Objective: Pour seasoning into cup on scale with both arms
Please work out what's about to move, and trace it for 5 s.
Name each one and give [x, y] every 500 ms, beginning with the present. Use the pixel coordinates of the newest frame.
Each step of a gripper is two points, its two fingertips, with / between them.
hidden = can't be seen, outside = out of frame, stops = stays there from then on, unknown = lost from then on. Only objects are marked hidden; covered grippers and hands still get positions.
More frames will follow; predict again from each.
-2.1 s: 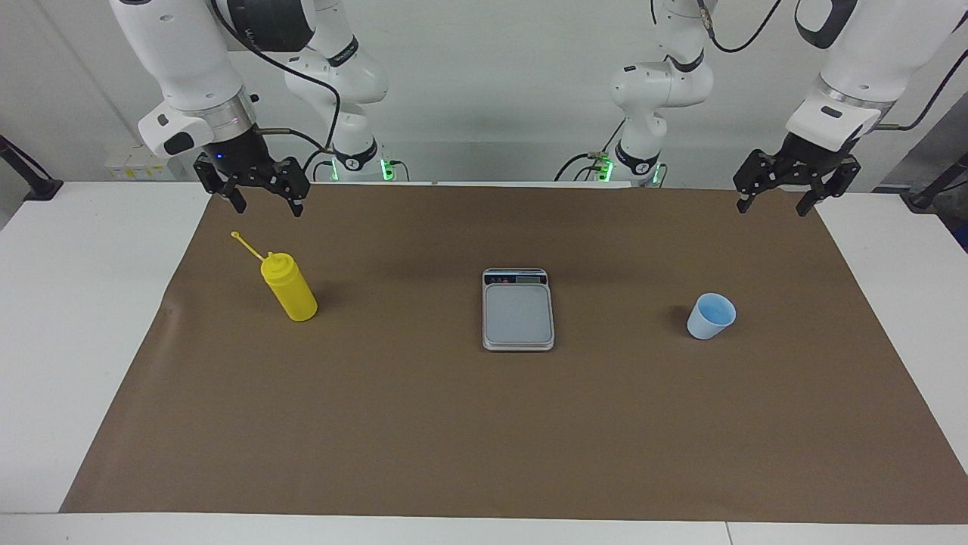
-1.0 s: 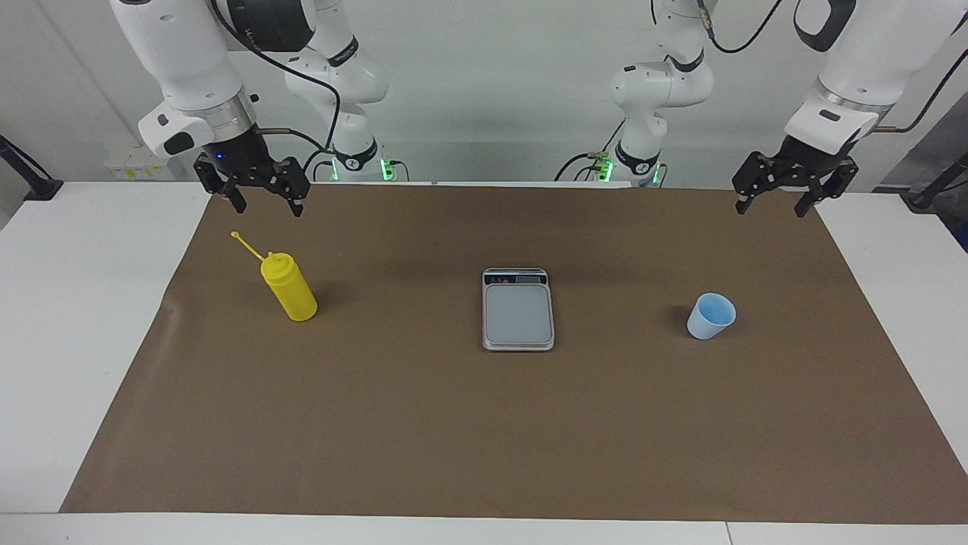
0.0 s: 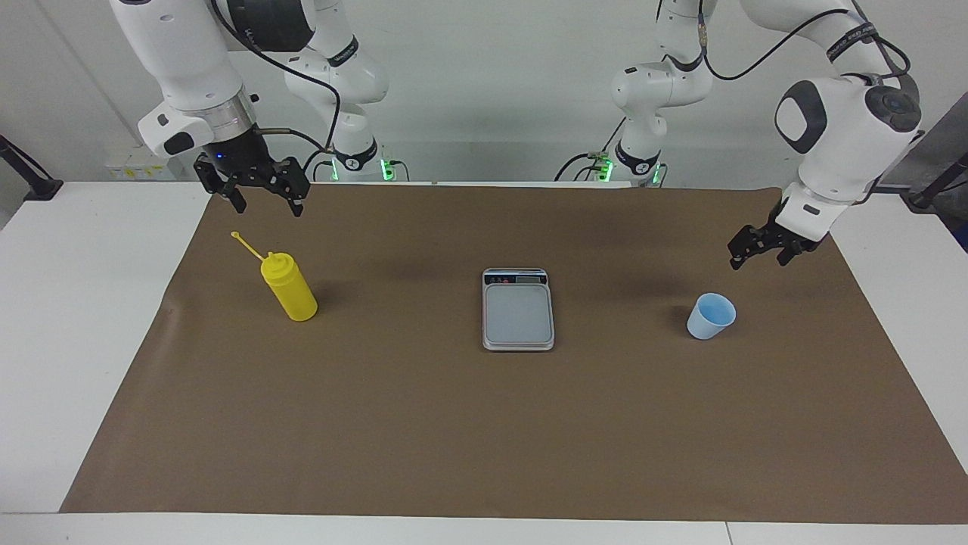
light blue cup: [711, 315] [711, 315] [711, 315] [710, 312] [712, 306] [714, 291] [670, 270] [595, 261] [548, 274] [523, 291] [522, 301]
robot's left gripper: [738, 266]/[781, 262] [727, 299]/[767, 293] [714, 310]/[750, 301] [713, 311]/[735, 306] [723, 310]/[725, 310] [738, 295]/[740, 294] [688, 270]/[691, 270] [609, 264]/[611, 264] [562, 275]/[564, 275] [537, 292]/[539, 292] [537, 302]/[539, 301]

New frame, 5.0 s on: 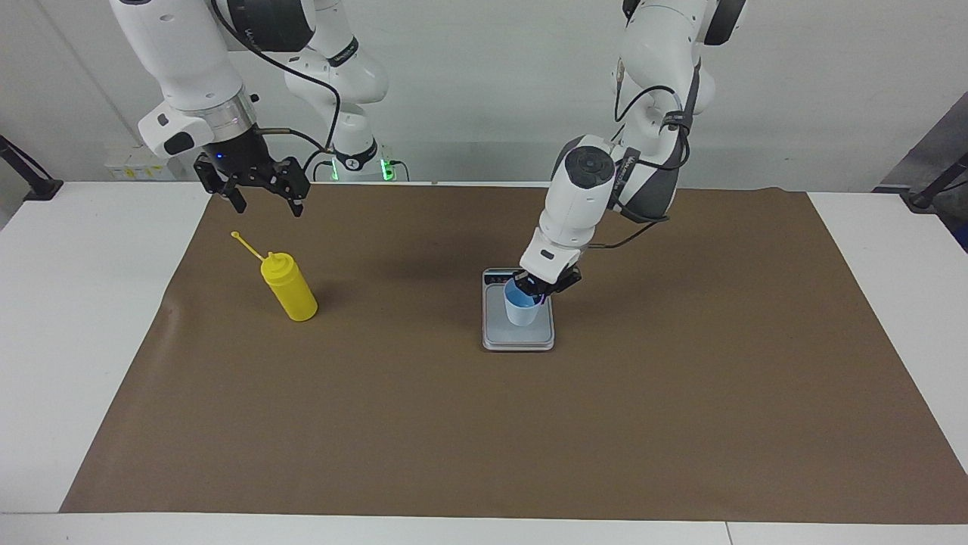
robot's left gripper: [537, 302]/[539, 302] [538, 308]/[540, 308] [537, 310]/[539, 310] [537, 310]/[539, 310] [532, 310]/[543, 309] [523, 305]/[565, 300] [575, 283]/[621, 281] [660, 267]/[709, 270] [716, 263]/[766, 267] [741, 242]/[793, 247] [745, 230]/[797, 234]
robot's right gripper: [244, 208]/[296, 212] [244, 208]/[296, 212] [244, 208]/[296, 212] [244, 208]/[296, 212] [244, 208]/[296, 212] [244, 208]/[296, 212] [244, 208]/[296, 212] [244, 208]/[296, 212] [246, 209]/[298, 212] [221, 224]/[275, 220] [196, 241]/[245, 225]

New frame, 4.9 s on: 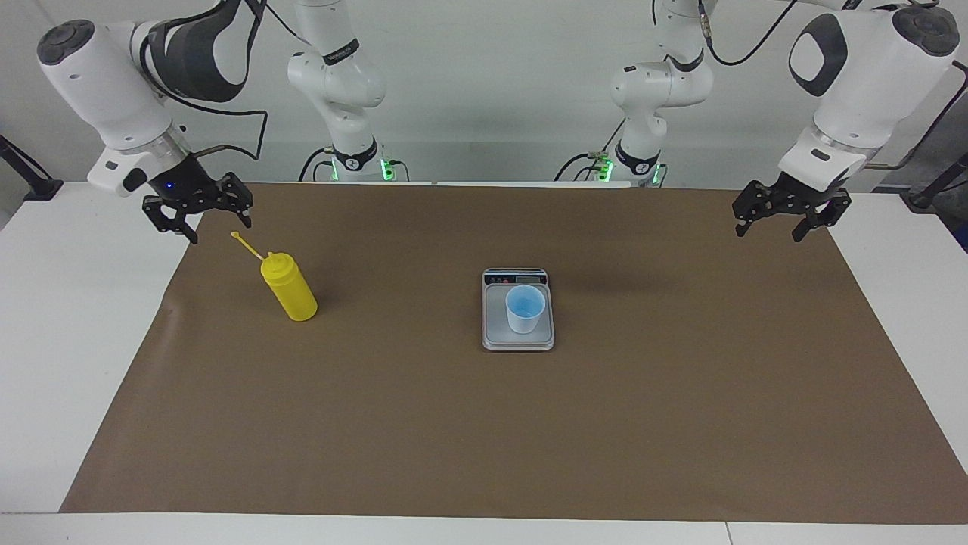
yellow squeeze bottle: [287, 285] [287, 285] [287, 285] [288, 285] [294, 289] [301, 289] [310, 292] [318, 296] [329, 301] [384, 303] [424, 304]
robot's left gripper: [744, 233]/[796, 237] [740, 223]/[793, 228] [741, 221]/[794, 226] [739, 208]/[793, 213] stops
robot's right gripper: [197, 238]/[247, 225] [214, 263]/[254, 238] [238, 288]/[272, 260] [255, 299]/[288, 269] [273, 307]/[304, 277] [291, 316]/[321, 285] [304, 318]/[334, 286] [316, 316]/[336, 295] [336, 326]/[354, 307] [390, 326]/[402, 309] [434, 326]/[443, 312]

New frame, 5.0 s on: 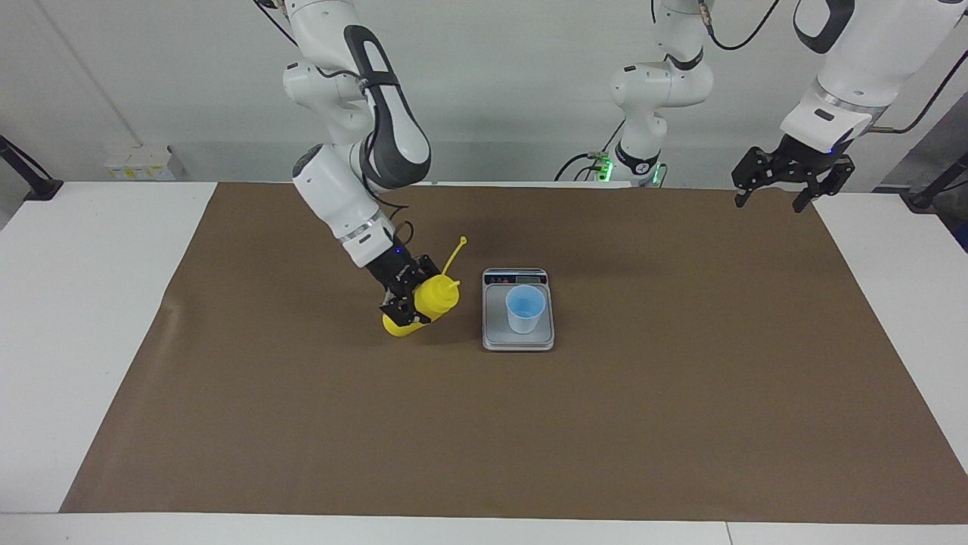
yellow squeeze bottle: [422, 304] [440, 304] [450, 306] [454, 309] [455, 307] [457, 313] [464, 306] [462, 306] [459, 307] [453, 304] [436, 288]
robot's right gripper: [431, 326]/[440, 311] [451, 326]/[458, 312] [457, 329]/[458, 316] [460, 330]/[456, 320] [462, 329]/[456, 319] [463, 335]/[456, 324] [470, 327]/[461, 317] [469, 328]/[461, 317] [464, 330]/[457, 320] [461, 325]/[456, 315] [434, 310]/[437, 297]

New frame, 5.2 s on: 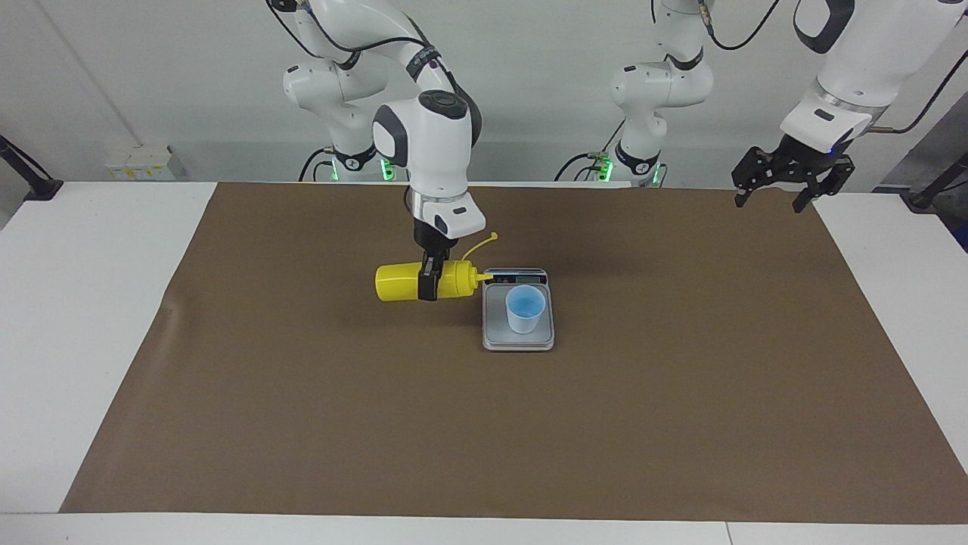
yellow squeeze bottle: [428, 280] [389, 281] [341, 288] [316, 288] [297, 284] [292, 286] [293, 296] [286, 298] stops
robot's right gripper: [430, 303]/[435, 290] [392, 304]/[401, 288] [347, 312]/[357, 295] [322, 313]/[335, 296] [305, 305]/[318, 288] [303, 305]/[316, 289] [305, 314]/[317, 298] [282, 319]/[309, 287] [275, 317]/[303, 283] [260, 302]/[283, 270] [219, 290]/[242, 258]

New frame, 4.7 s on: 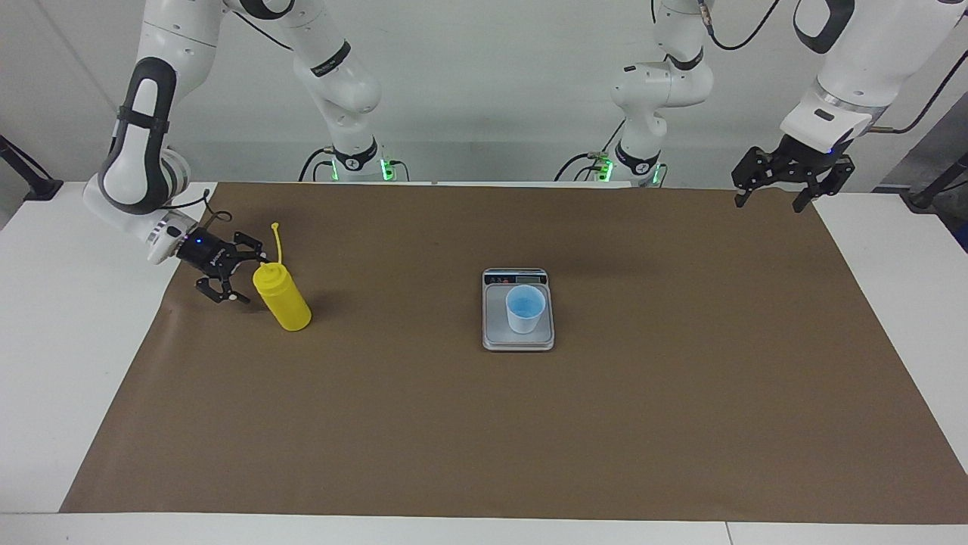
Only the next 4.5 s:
robot's right gripper: [248, 301]/[271, 269] [209, 283]/[231, 251] [202, 268]/[228, 235] [217, 259]/[253, 228] [256, 242]/[303, 221] [268, 218]/[322, 210] [245, 196]/[303, 195] [240, 195]/[298, 196] stops

